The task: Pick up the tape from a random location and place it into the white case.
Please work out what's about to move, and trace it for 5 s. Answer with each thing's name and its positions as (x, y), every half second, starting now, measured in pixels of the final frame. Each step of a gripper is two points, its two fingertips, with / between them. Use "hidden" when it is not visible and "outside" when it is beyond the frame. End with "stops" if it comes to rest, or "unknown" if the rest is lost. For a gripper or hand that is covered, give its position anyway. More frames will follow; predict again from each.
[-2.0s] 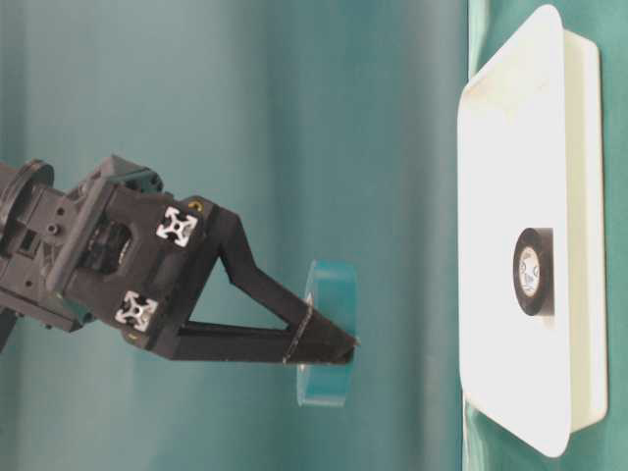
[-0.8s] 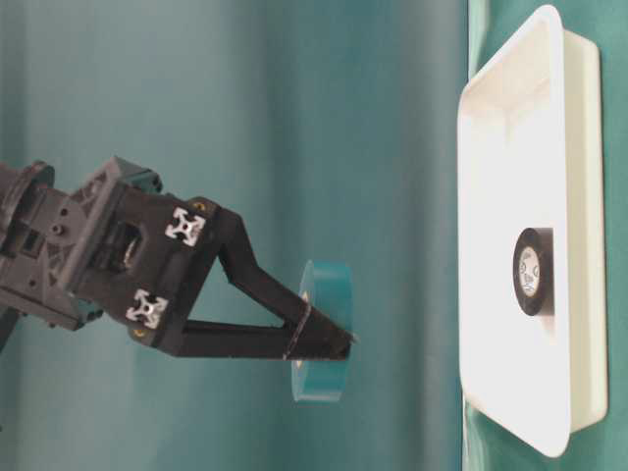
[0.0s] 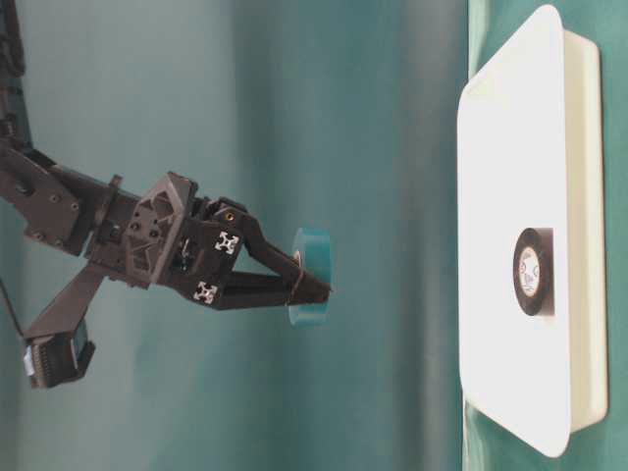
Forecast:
teal tape roll: (310, 278) (317, 248) (320, 207) (323, 165) (323, 165) (421, 172) (460, 168) (499, 164) (514, 163) stops
robot's right gripper: (317, 301)/(310, 287) (322, 275)/(316, 262) (334, 195)/(328, 184) (329, 191)/(323, 180) (330, 191)/(325, 180) (437, 200)/(427, 189) (525, 204)/(512, 192) (530, 202)/(517, 190) (536, 209)/(501, 175) (401, 197)/(381, 162) (338, 180)/(323, 147)

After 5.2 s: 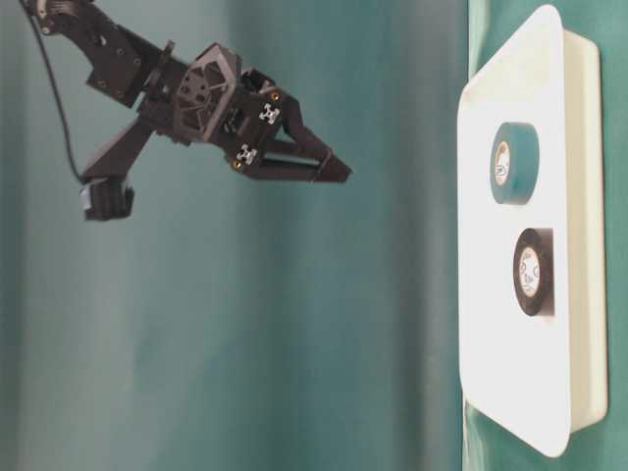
robot's left gripper: outside outside outside outside outside outside outside outside outside outside (408, 402)/outside
robot's right gripper: (339, 195)/(324, 162) (358, 224)/(337, 206) (338, 190)/(315, 182) (244, 16)/(246, 43) outside outside outside stops

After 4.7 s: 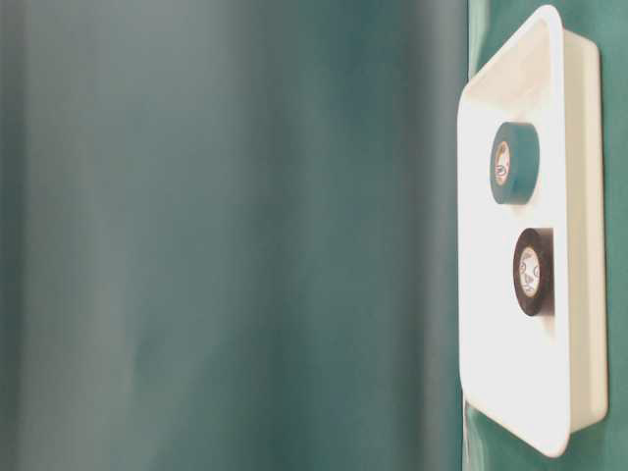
robot's left gripper: outside (395, 315)/(445, 435) (421, 293)/(478, 400) (420, 347)/outside (390, 373)/outside (386, 371)/outside (385, 367)/outside (436, 339)/(493, 449) (608, 331)/outside outside outside

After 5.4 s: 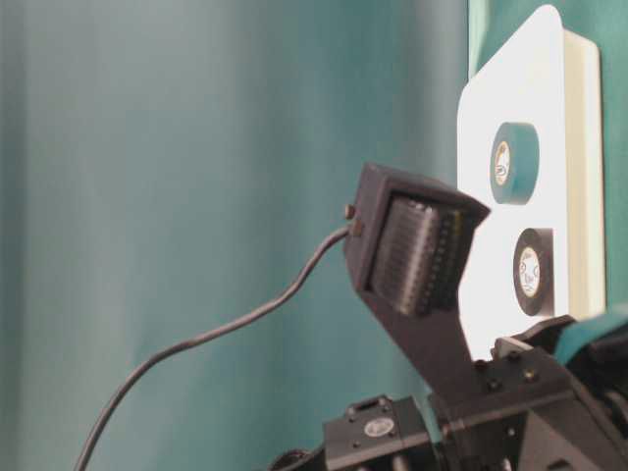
red tape roll: hidden hidden hidden hidden (320, 432) (184, 442) (185, 443) (185, 443) (195, 431) (253, 375) (298, 335)
robot's left gripper: outside outside outside (584, 375)/(609, 399) (318, 406)/(319, 433) (208, 415)/(200, 443) (207, 414)/(199, 442) (207, 414)/(199, 442) (208, 414)/(200, 442) (274, 340)/(272, 346) (282, 321)/(284, 318)

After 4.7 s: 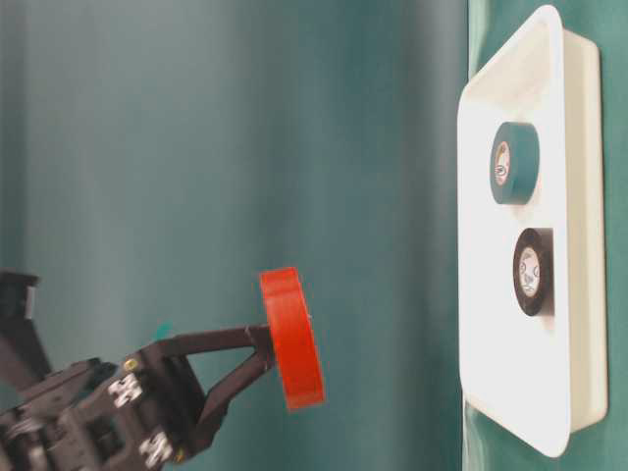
red tape roll: (291, 339) (302, 331) (316, 321) (336, 302) (382, 313) (458, 321) (499, 328) (515, 335) stops
robot's left gripper: (286, 327)/(287, 328) (286, 328)/(287, 324) (306, 323)/(309, 319) (322, 303)/(325, 299) (342, 313)/(346, 308) (443, 324)/(450, 319) (479, 329)/(488, 325) (468, 339)/(506, 323) (415, 342)/(446, 326) (316, 346)/(334, 331) (319, 341)/(339, 336)

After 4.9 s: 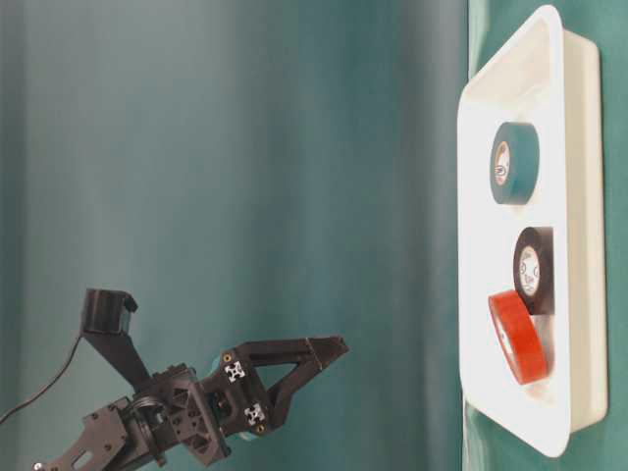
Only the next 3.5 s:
robot's left gripper: (317, 349)/(336, 339) (319, 308)/(337, 318) (312, 280)/(327, 297) (304, 280)/(317, 297) (235, 320)/(230, 347) (176, 398)/(158, 440) (193, 451)/outside (230, 462)/outside

